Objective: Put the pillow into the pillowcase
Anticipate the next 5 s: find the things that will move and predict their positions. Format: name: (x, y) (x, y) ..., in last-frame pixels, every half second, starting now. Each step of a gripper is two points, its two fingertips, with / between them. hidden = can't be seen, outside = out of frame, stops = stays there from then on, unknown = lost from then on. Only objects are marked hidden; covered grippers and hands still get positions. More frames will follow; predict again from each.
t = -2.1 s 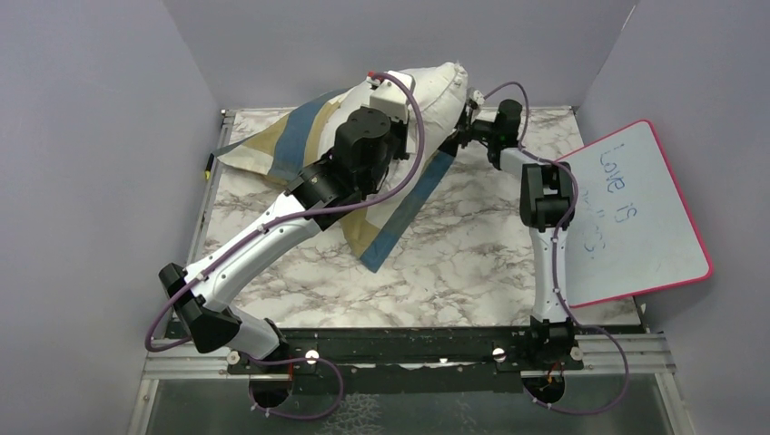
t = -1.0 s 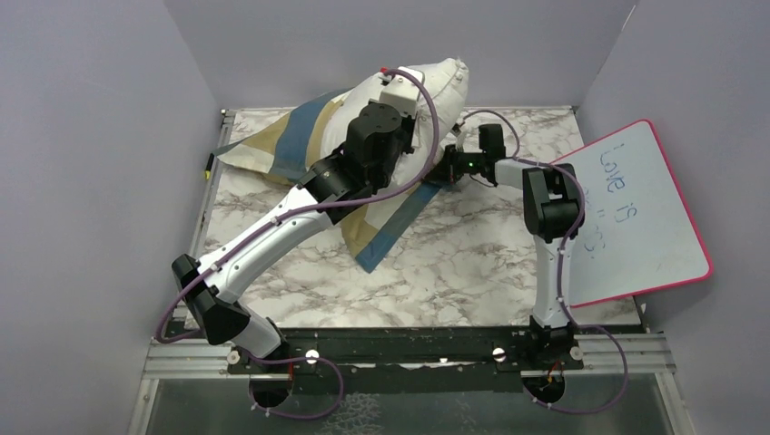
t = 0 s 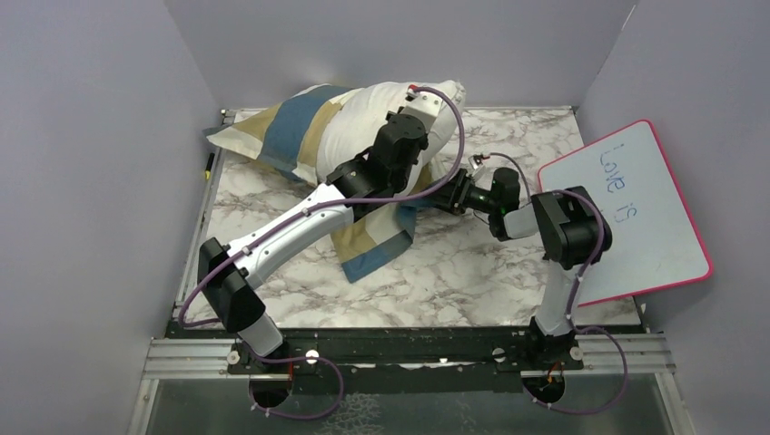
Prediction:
white pillow: (363, 137) (363, 136) (363, 136) (363, 136) (367, 142) (380, 159) (392, 173) (392, 171) (392, 168) (407, 141) (427, 77)
blue, tan and cream checked pillowcase: (325, 161) (325, 161) (324, 161) (325, 160) (330, 162) (332, 168) (333, 172) (334, 171) (336, 171) (359, 162) (421, 146)
robot's left gripper: (403, 126)/(404, 127) (403, 122)/(404, 123) (406, 123)/(407, 123) (405, 123)/(405, 123) (398, 143)/(398, 143) (408, 145)/(432, 157) (338, 122)/(365, 129) (353, 146)/(375, 159) (353, 136)/(362, 141) (381, 135)/(381, 135) (408, 93)/(408, 93)
robot's right gripper: (425, 195)/(429, 201) (407, 194)/(418, 200) (390, 200)/(410, 207) (407, 202)/(407, 202) (428, 183)/(428, 183) (426, 194)/(426, 194) (431, 210)/(431, 210) (435, 209)/(435, 209) (437, 206)/(437, 206) (444, 157)/(444, 157) (482, 37)/(482, 37)

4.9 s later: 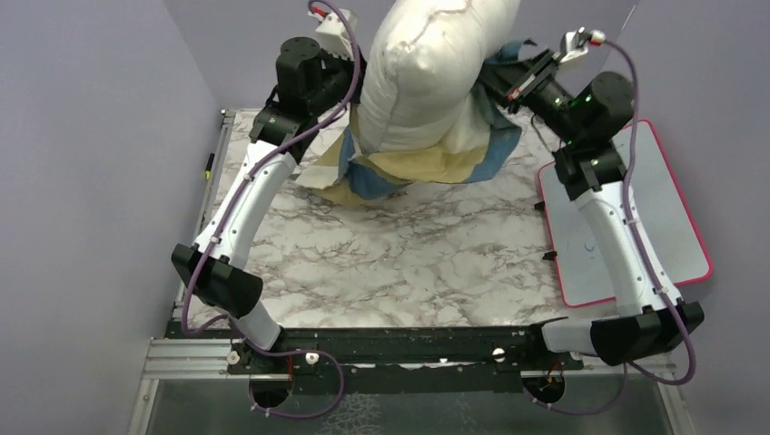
white pillow: (426, 79) (433, 66) (421, 73) (403, 77) (415, 80) (413, 84) (391, 84) (381, 107) (368, 178) (365, 174) (393, 180)
blue, tan and cream checked pillowcase: (415, 147) (443, 144) (456, 159) (429, 152) (443, 157) (441, 161) (398, 154) (355, 157) (306, 180) (304, 177) (338, 181)
robot's left gripper: (385, 74)/(385, 74) (420, 95)/(420, 95) (418, 77)/(418, 77) (408, 70)/(408, 70) (389, 69)/(389, 69) (390, 85)/(390, 85) (381, 83)/(381, 83) (358, 93)/(359, 93) (360, 138)/(388, 156) (397, 169)/(423, 190) (377, 181)/(406, 192)
robot's right gripper: (474, 64)/(474, 64) outside outside (428, 21)/(428, 21) (422, 4)/(422, 4) (442, 13)/(442, 13) (403, 24)/(403, 24) (412, 128)/(412, 128) (417, 209)/(417, 209) (415, 199)/(415, 199) (463, 202)/(463, 202)

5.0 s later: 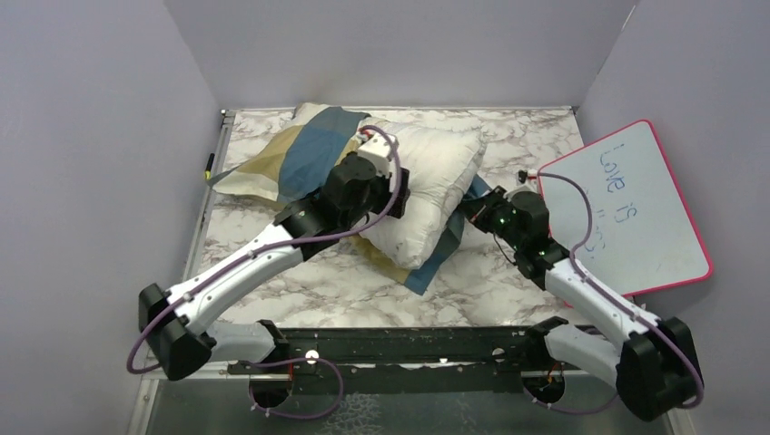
white pillow: (393, 180) (392, 191) (394, 196) (396, 201) (396, 201) (395, 199) (387, 184) (383, 153) (392, 146) (402, 141) (403, 139)
blue, tan and cream checked pillowcase: (338, 181) (338, 180) (332, 176) (327, 173) (327, 173) (324, 173) (330, 175) (348, 180) stops
robot's left gripper: (378, 181)/(407, 192) (367, 201)/(394, 212) (407, 199)/(434, 221) (421, 208)/(452, 235) (428, 205)/(462, 231) (429, 207)/(460, 231) (428, 211)/(429, 212) (416, 146)/(417, 147) (424, 131)/(425, 132) (428, 117)/(429, 117) (407, 105)/(408, 106)
robot's right gripper: (462, 202)/(462, 202) (468, 220)/(468, 220) (460, 208)/(460, 208) (457, 206)/(457, 206) (457, 205)/(457, 205) (456, 204)/(456, 204) (458, 206)/(458, 206) (465, 178)/(477, 182) (441, 182)/(447, 185) (408, 180)/(415, 185) (430, 186)/(430, 186)

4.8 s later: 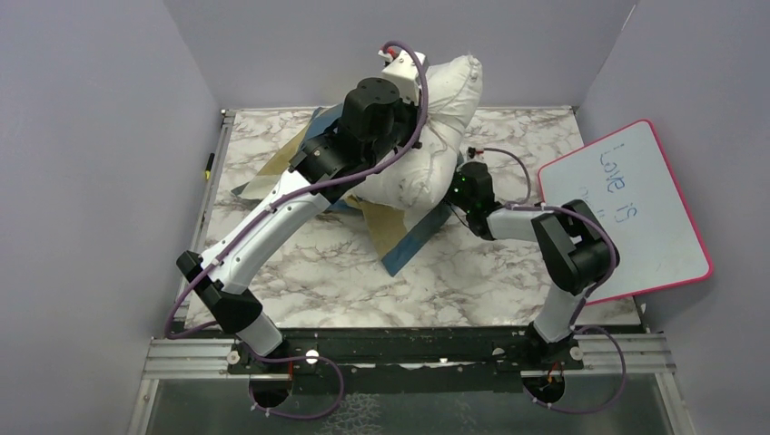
robot's left gripper: (421, 113)/(422, 114) (419, 109)/(420, 109) (425, 111)/(426, 111) (425, 112)/(426, 113) (421, 111)/(422, 111) (413, 115)/(413, 115) (398, 107)/(399, 107) (393, 106)/(393, 106) (395, 106)/(395, 106) (398, 109)/(399, 110) (396, 112)/(397, 112)
robot's right gripper: (421, 182)/(421, 182) (425, 183)/(427, 184) (426, 167)/(431, 170) (413, 161)/(427, 166) (407, 148)/(419, 155) (414, 165)/(414, 165) (417, 157)/(417, 157) (411, 160)/(420, 163) (402, 148)/(417, 155) (405, 148)/(407, 149) (413, 155)/(413, 155)

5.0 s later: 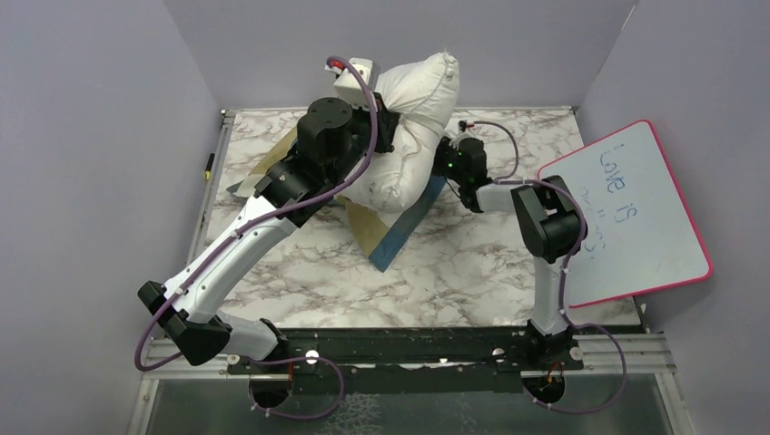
white pillow: (392, 137) (389, 136) (389, 136) (389, 136) (388, 139) (387, 147) (391, 158) (401, 165) (399, 177) (398, 210) (396, 217)
blue, tan and cream checked pillowcase: (345, 183) (344, 184) (343, 184) (342, 184) (341, 183) (341, 180) (331, 172) (328, 175) (325, 177) (322, 158) (319, 151)
robot's left gripper: (396, 112)/(397, 112) (390, 112)/(391, 112) (388, 112)/(389, 112) (388, 111)/(389, 112) (388, 112)/(389, 112) (385, 119)/(386, 119) (399, 146)/(400, 147) (402, 142)/(430, 157) (428, 135)/(457, 157) (441, 148)/(472, 172) (412, 156)/(440, 172)

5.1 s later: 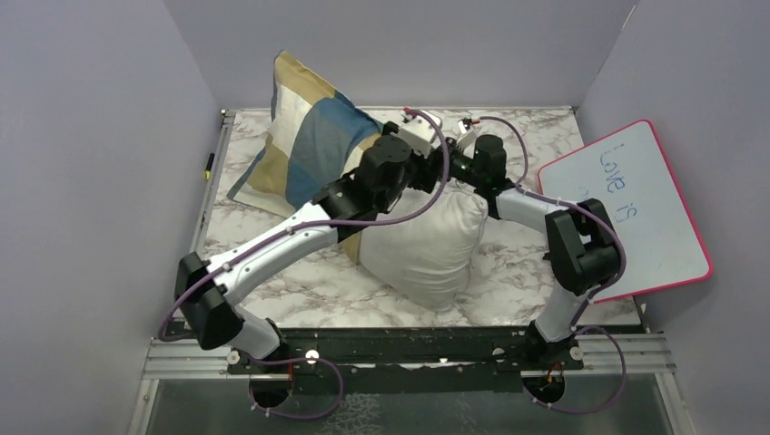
white pillow: (396, 216) (386, 210) (374, 194) (367, 178) (386, 172) (384, 172) (345, 246) (365, 251) (389, 238) (412, 224) (417, 217)
blue, tan and cream checked pillowcase: (319, 150) (326, 153) (324, 145) (352, 124) (390, 121) (392, 115) (282, 227) (289, 252) (309, 242) (325, 229) (328, 224)
robot's left gripper: (411, 147)/(440, 163) (434, 208)/(462, 234) (407, 195)/(409, 196) (384, 180)/(384, 180) (394, 179)/(395, 179) (386, 171)/(386, 172) (396, 205)/(397, 206) (416, 188)/(416, 189) (425, 154)/(426, 155) (447, 115)/(476, 133) (462, 150)/(493, 167)
robot's right gripper: (410, 164)/(410, 164) (413, 174)/(413, 174) (413, 178)/(413, 178) (421, 188)/(421, 188) (436, 206)/(436, 206) (417, 191)/(417, 191) (385, 226)/(385, 226) (442, 229)/(442, 229) (459, 200)/(459, 200) (465, 174)/(465, 174) (468, 179)/(468, 179)

